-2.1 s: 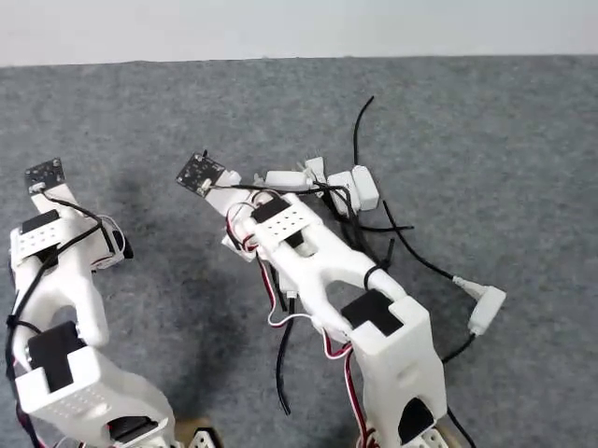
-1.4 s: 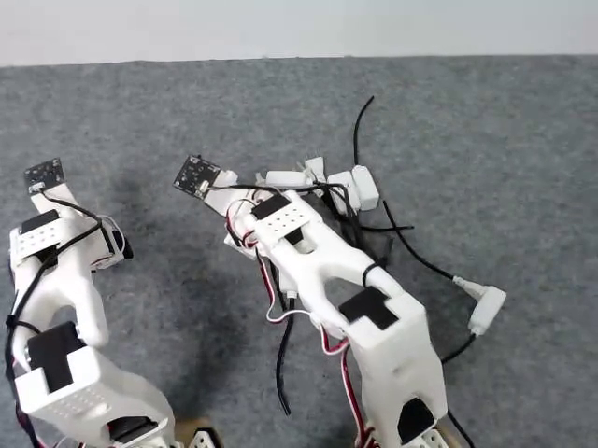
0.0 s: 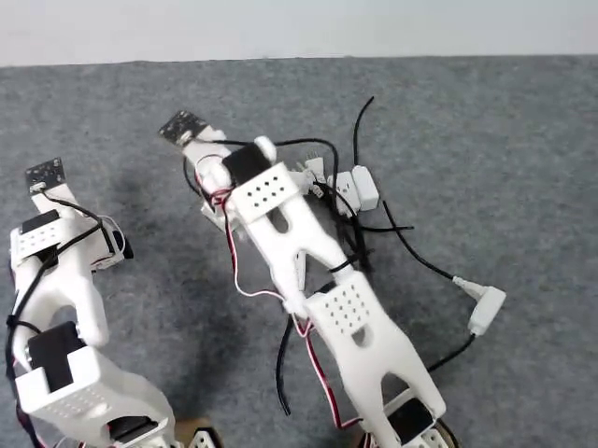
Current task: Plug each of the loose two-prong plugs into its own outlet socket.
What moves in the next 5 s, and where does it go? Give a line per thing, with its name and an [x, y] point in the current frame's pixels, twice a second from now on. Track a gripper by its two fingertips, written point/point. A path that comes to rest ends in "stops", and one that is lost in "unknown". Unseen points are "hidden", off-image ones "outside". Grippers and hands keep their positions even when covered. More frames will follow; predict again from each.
white two-prong plug with black cord: [232, 235] [238, 253] [244, 270] [249, 284] hidden hidden hidden [252, 287] [256, 290] [248, 276] [231, 250]
left gripper: [95, 259]/[129, 252] [95, 259]/[129, 252] [95, 259]/[129, 252] [95, 259]/[129, 252] [95, 259]/[129, 252] [95, 259]/[129, 252] [95, 259]/[129, 252] [95, 259]/[129, 252] [95, 259]/[129, 252] [117, 257]/[147, 257] [153, 253]/[177, 264]
right gripper: [228, 239]/[239, 230] [233, 254]/[244, 245] [237, 270]/[249, 260] [245, 284]/[257, 275] [258, 293]/[269, 283] [252, 294]/[263, 284] [252, 293]/[263, 283] [247, 295]/[259, 285] [249, 296]/[261, 287] [242, 281]/[255, 271] [226, 255]/[238, 245]

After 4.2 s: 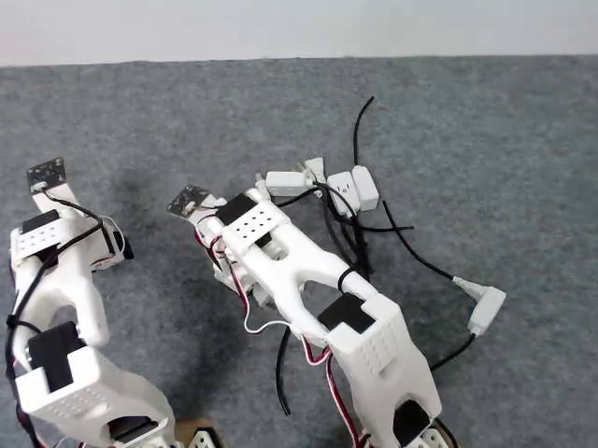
white two-prong plug with black cord: [259, 291] [241, 265] [224, 239] hidden hidden [297, 233] [297, 239] [296, 247] [296, 256] [295, 261] [292, 262]
left gripper: [95, 259]/[129, 252] [132, 256]/[159, 260] [168, 252]/[189, 268] [182, 256]/[200, 275] [182, 266]/[199, 283] [169, 261]/[189, 276] [166, 261]/[187, 275] stops
right gripper: [252, 296]/[264, 287] [236, 271]/[248, 260] [220, 245]/[232, 234] [221, 237]/[233, 226] [234, 241]/[246, 231] [276, 239]/[290, 231] [288, 244]/[303, 238] [288, 251]/[303, 245] [288, 259]/[303, 253] [287, 264]/[302, 258] [284, 266]/[299, 260]

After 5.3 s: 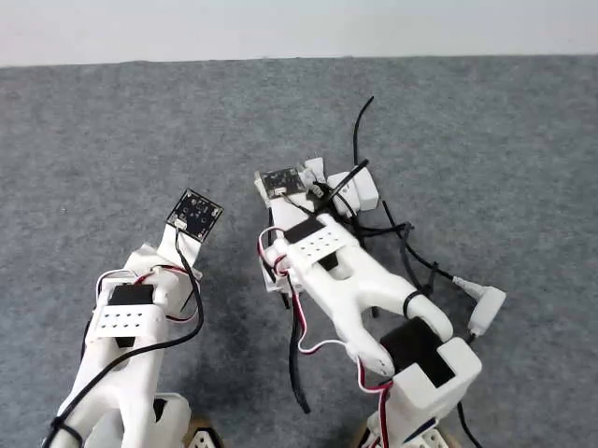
white outlet socket with black cord: [292, 279] [356, 272] [491, 280] hidden hidden hidden [549, 318] stops
white outlet socket with black cord: [289, 184] [289, 184] [289, 184] [289, 184] [289, 184] [289, 184] [289, 184] [289, 184] [289, 184] [289, 184] [278, 188]
white two-prong plug with black cord: [264, 194] [264, 194] [264, 194] [264, 194] [264, 194] [264, 194] [264, 194] [264, 194] [264, 194] [264, 194] [251, 199]
white two-prong plug with black cord: [293, 263] [359, 252] [495, 261] hidden hidden hidden [559, 296] stops
left gripper: [164, 261]/[185, 275] [164, 261]/[185, 275] [164, 261]/[185, 275] [164, 261]/[185, 275] [164, 261]/[185, 275] [177, 258]/[206, 264] [232, 228]/[266, 229] [273, 207]/[309, 200] [285, 195]/[315, 180] [289, 194]/[317, 180] [281, 194]/[318, 189]
right gripper: [285, 267]/[300, 261] [350, 256]/[365, 253] [486, 263]/[502, 265] [557, 299]/[571, 304] [559, 299]/[579, 306] [539, 299]/[563, 307] [458, 299]/[483, 303] [425, 299]/[450, 301] stops

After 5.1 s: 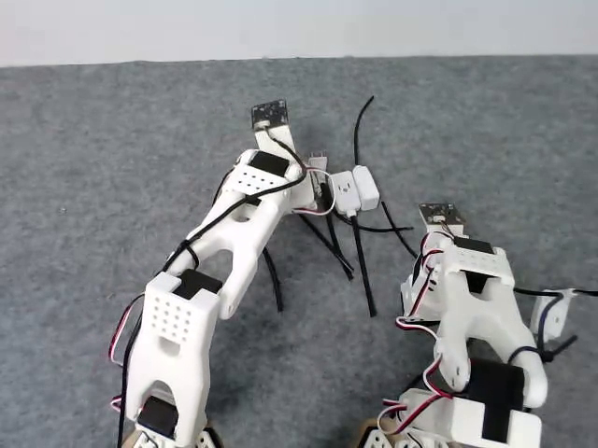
white outlet socket with black cord: [275, 189] [269, 183] [266, 181] [266, 181] [260, 182] [250, 185] [249, 185] [242, 203] [238, 233] [241, 279] [242, 306]
white two-prong plug with black cord: [248, 200] [248, 198] [249, 197] [249, 197] [230, 206] [234, 203] [234, 203] [234, 203] [235, 205] [237, 209] [238, 211]
left gripper: [278, 194]/[318, 190] [270, 187]/[306, 177] [264, 183]/[317, 153] [262, 185]/[315, 159] [247, 189]/[290, 172] [241, 193]/[273, 177] [240, 193]/[271, 177] [233, 214]/[266, 203] [232, 241]/[269, 237] [239, 278]/[282, 283] [242, 299]/[290, 308]

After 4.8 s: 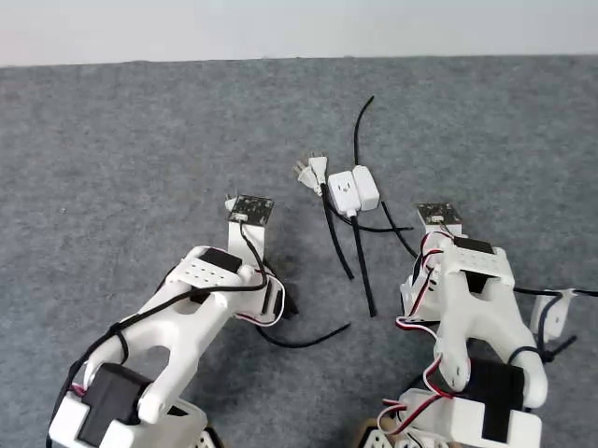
white outlet socket with black cord: [242, 306] [236, 312] [236, 307] [236, 307] [238, 307] [244, 306] [251, 305] [256, 308] [257, 319] [259, 329] [255, 316]
left gripper: [243, 301]/[291, 311] [237, 299]/[289, 306] [239, 291]/[292, 295] [232, 292]/[284, 294] [228, 293]/[277, 294] [235, 293]/[279, 294] [242, 294]/[282, 295] [252, 295]/[289, 297] [264, 298]/[304, 302] [278, 302]/[319, 309] [275, 305]/[310, 314]

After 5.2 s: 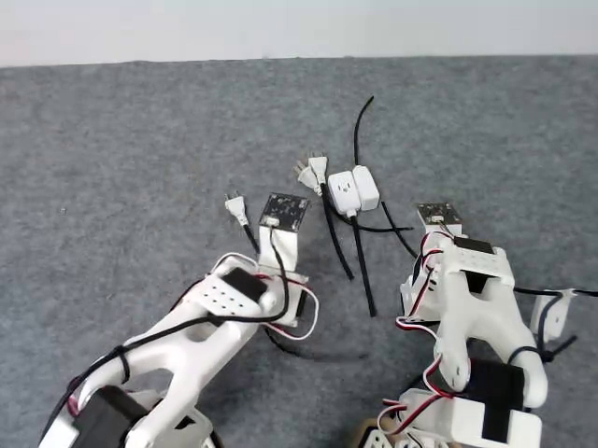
white outlet socket with black cord: [252, 308] [243, 318] [236, 321] stops
left gripper: [265, 301]/[300, 307] [234, 297]/[267, 298] [220, 309]/[265, 310] [194, 310]/[233, 307] [187, 305]/[222, 303] [194, 302]/[228, 301] [212, 307]/[243, 311] [214, 310]/[244, 314] [209, 317]/[241, 320] [208, 321]/[240, 324] [209, 323]/[239, 326]

